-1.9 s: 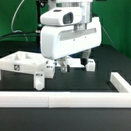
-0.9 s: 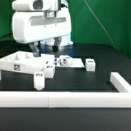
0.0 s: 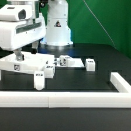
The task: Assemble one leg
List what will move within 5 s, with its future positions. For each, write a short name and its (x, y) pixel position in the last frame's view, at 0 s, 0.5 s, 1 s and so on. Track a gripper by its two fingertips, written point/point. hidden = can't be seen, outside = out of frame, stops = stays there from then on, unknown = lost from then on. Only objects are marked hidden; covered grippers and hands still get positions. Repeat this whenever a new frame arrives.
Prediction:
white square tabletop: (26, 62) (26, 62) (26, 62) (26, 62) (26, 58) (45, 49) (76, 53) (88, 60) (90, 61) (92, 67) (92, 75)
gripper: (21, 60)/(32, 54) (11, 66)/(20, 60) (11, 72)/(20, 65) (14, 70)/(17, 68) (15, 69)/(16, 68) (18, 47)/(19, 47) (58, 54)/(59, 54) (64, 61)/(66, 61) (59, 62)/(60, 62) (59, 63)/(61, 63) (61, 78)/(63, 78)

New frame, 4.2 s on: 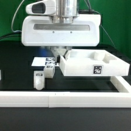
white square tabletop: (91, 62) (92, 70) (93, 78) (93, 85) stops
gripper: (59, 62)/(61, 62) (58, 69)/(59, 69) (60, 82)/(62, 82) (61, 86)/(63, 86) (61, 86)/(62, 86) (59, 68)/(74, 69) (64, 54)/(87, 54) (89, 55)/(111, 55) (91, 54)/(111, 54) (90, 51)/(110, 52) (86, 53)/(106, 54)

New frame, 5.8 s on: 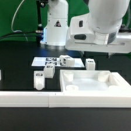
white table leg: (90, 64) (90, 64) (90, 64) (90, 64) (90, 64) (90, 64) (93, 59) (97, 50) (102, 44) (108, 38) (114, 34)
gripper: (85, 56)/(105, 57) (84, 57)/(103, 58) (83, 60)/(102, 62) (83, 62)/(100, 64) (85, 62)/(99, 64) (88, 62)/(96, 63) (91, 45)/(99, 46) (95, 46)/(103, 46) (98, 23)/(108, 22) (102, 24)/(112, 23) (107, 20)/(118, 19)

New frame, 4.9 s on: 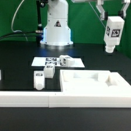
white table leg: (114, 34) (115, 36) (113, 52) (112, 56) (118, 67) (117, 73) (118, 77) stops
gripper: (107, 19)/(118, 19) (107, 22)/(118, 21) (106, 37)/(117, 36) (105, 39)/(116, 38) (111, 53)/(122, 52) (110, 59)/(121, 58) (112, 63)/(122, 62) (108, 63)/(126, 62) (107, 62)/outside (103, 64)/(129, 62) (109, 73)/(129, 72)

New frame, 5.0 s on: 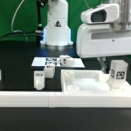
gripper: (109, 73)/(129, 72) (119, 73)/(120, 73) (121, 75)/(121, 75) (119, 66)/outside (115, 65)/outside (114, 69)/(130, 64) (112, 73)/(129, 68) (116, 71)/(125, 70) (113, 71)/(125, 71) (114, 71)/(124, 72) (117, 71)/(123, 73)

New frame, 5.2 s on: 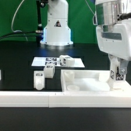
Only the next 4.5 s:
gripper: (117, 71)/(122, 73) (112, 69)/outside (109, 70)/outside (111, 71)/outside (114, 70)/(126, 71) (117, 70)/(124, 72) (110, 69)/outside (108, 71)/outside (114, 71)/(128, 71) (113, 71)/(124, 72)

